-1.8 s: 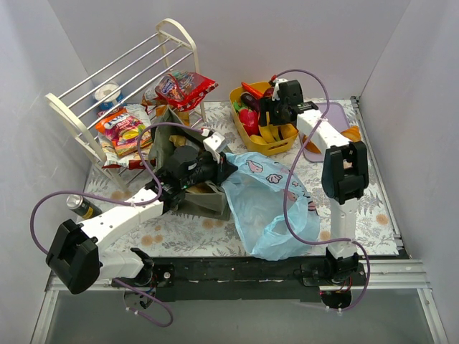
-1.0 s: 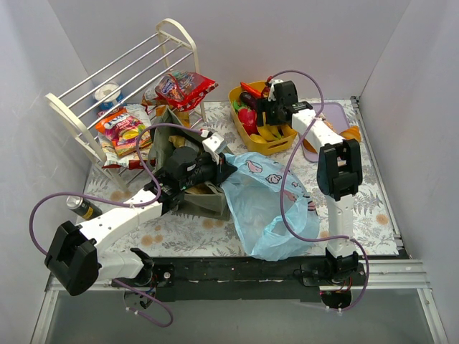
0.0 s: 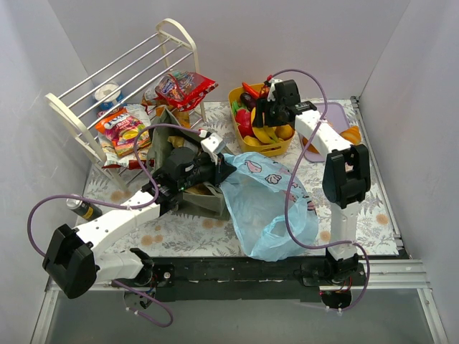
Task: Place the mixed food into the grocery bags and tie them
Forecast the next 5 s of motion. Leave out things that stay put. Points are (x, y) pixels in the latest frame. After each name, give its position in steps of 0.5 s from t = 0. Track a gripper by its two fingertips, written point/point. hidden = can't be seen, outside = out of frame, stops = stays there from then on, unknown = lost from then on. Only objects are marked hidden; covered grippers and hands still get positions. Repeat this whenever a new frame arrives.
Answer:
yellow banana bunch: (263, 128) (261, 125) (263, 117) (261, 132) (256, 177) (257, 202) (254, 205) (251, 208) stops
round golden bread: (318, 137) (318, 137) (318, 137) (318, 137) (318, 137) (318, 137) (318, 137) (318, 137) (318, 136) (323, 120) (284, 119)
robot's left gripper: (236, 166)/(236, 167) (235, 166)/(236, 167) (241, 160)/(241, 161) (246, 153)/(247, 154) (242, 149)/(243, 150) (239, 151)/(240, 152) stops
robot's right gripper: (255, 124)/(268, 123) (253, 123)/(266, 121) (256, 108)/(270, 104) (254, 147)/(265, 140) (250, 189)/(260, 184) (248, 171)/(267, 164) (307, 126)/(323, 130) (321, 135)/(335, 140) (322, 133)/(338, 139) (327, 133)/(327, 133) (307, 103)/(307, 103)

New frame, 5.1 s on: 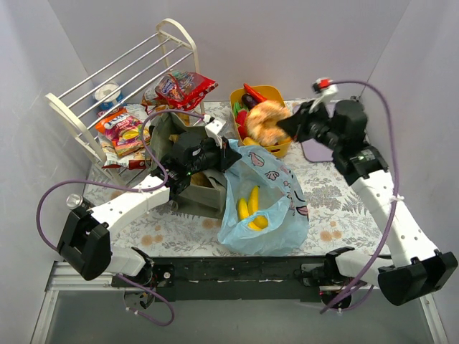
round golden bread: (268, 123) (246, 171) (254, 202) (270, 199) (278, 196) stops
orange fruit: (283, 136) (283, 136) (283, 136) (283, 136) (283, 136) (283, 136) (283, 137) (271, 132) (258, 152) (247, 203) (242, 220)
robot's right gripper: (280, 121)/(280, 121) (255, 178)/(255, 178) (266, 201)/(266, 201) (251, 162)/(271, 153) (271, 126)/(289, 121) (274, 132)/(290, 127) (274, 140)/(290, 134) (272, 136)/(284, 132) (255, 159)/(267, 151) (243, 195)/(261, 181) (272, 125)/(291, 122)

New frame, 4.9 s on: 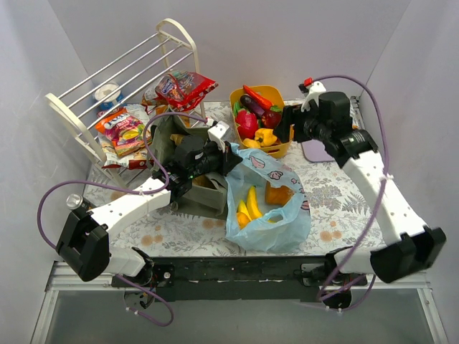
dark red apple: (272, 120) (272, 120) (271, 119) (271, 119) (272, 107) (263, 135) (251, 180) hidden hidden hidden hidden
robot's right gripper: (273, 131)/(291, 127) (264, 109)/(283, 106) (262, 120)/(280, 114) (265, 128)/(281, 119) (265, 120)/(280, 111) (248, 138)/(266, 125) (250, 201)/(264, 188) (256, 167)/(275, 154) (256, 126)/(275, 120) (243, 122)/(261, 121) (244, 117)/(245, 117)

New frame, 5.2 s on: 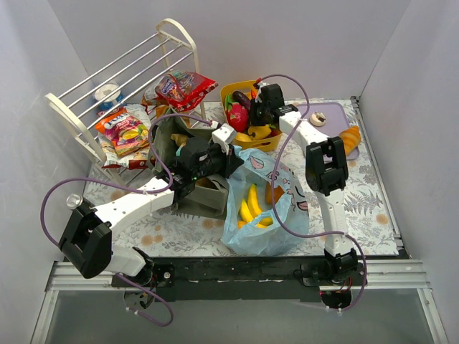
yellow bell pepper: (259, 132) (259, 130) (257, 130) (258, 130) (262, 131) (273, 132) (295, 138) (297, 138) (297, 139) (300, 137) (268, 141)
yellow plastic basket: (252, 117) (252, 117) (252, 117) (253, 117) (254, 117) (264, 119) (285, 126) stops
purple tray: (326, 132) (326, 132) (326, 132) (326, 132) (326, 132) (328, 132) (337, 132) stops
robot's right gripper: (247, 123)/(247, 123) (252, 114)/(266, 112) (251, 139)/(266, 135) (263, 137)/(264, 137) (283, 125)/(284, 125) (285, 126)/(300, 125) (304, 133)/(320, 133) (290, 129)/(308, 126) (289, 140)/(304, 135) (291, 138)/(306, 132) (260, 148)/(276, 136)

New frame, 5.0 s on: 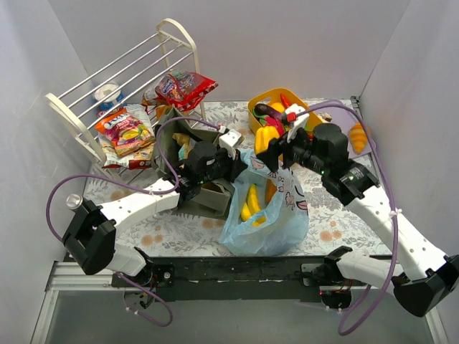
yellow bell pepper: (266, 141) (266, 161) (267, 182) (267, 202) (267, 204) (267, 204) (267, 204) (267, 204) (267, 204) hidden hidden
robot's right gripper: (258, 153)/(273, 141) (251, 197)/(267, 183) (270, 149)/(288, 142) (291, 135)/(307, 131) (299, 146)/(315, 141) (303, 149)/(315, 146) (299, 134)/(311, 132) (257, 136)/(269, 129) (248, 184)/(259, 177) (233, 200)/(249, 189) (261, 252)/(272, 247)

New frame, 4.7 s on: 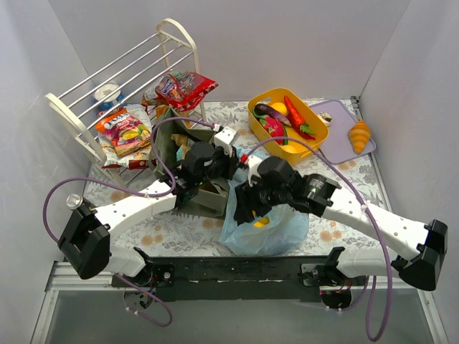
yellow banana bunch: (252, 208) (252, 209) (252, 209) (254, 202) (258, 190) (268, 194) (269, 197) (271, 199) (273, 206) stops
round golden bread: hidden hidden hidden hidden (269, 176) (268, 178) (268, 179) (269, 183) (272, 186) hidden hidden
yellow bell pepper: hidden (267, 205) (267, 205) hidden hidden (291, 179) (298, 181) (294, 183) hidden hidden hidden
small dark purple fruit: hidden (242, 218) (242, 217) hidden hidden hidden hidden hidden hidden (264, 221) (264, 221)
light blue plastic bag: (265, 203) (267, 204) (268, 204) (271, 196) (276, 184) (282, 177) (285, 185) (280, 190) (279, 194) (278, 198) (278, 198)
robot's left gripper: (242, 160)/(243, 160) (242, 160)/(243, 161) (242, 160)/(243, 161) (243, 160)/(244, 161) (247, 148)/(248, 149) (262, 162)/(262, 163) (255, 161)/(259, 164) (229, 140)/(246, 161) (230, 126)/(240, 145) (227, 122)/(238, 140) (227, 123)/(239, 139)
robot's right gripper: (235, 217)/(246, 209) (262, 253)/(276, 247) (257, 246)/(275, 242) (262, 217)/(262, 217) (293, 147)/(293, 147) (326, 148)/(326, 148) (288, 142)/(313, 132) (260, 143)/(279, 128) (254, 156)/(266, 136) (259, 195)/(268, 177) (258, 200)/(266, 181)

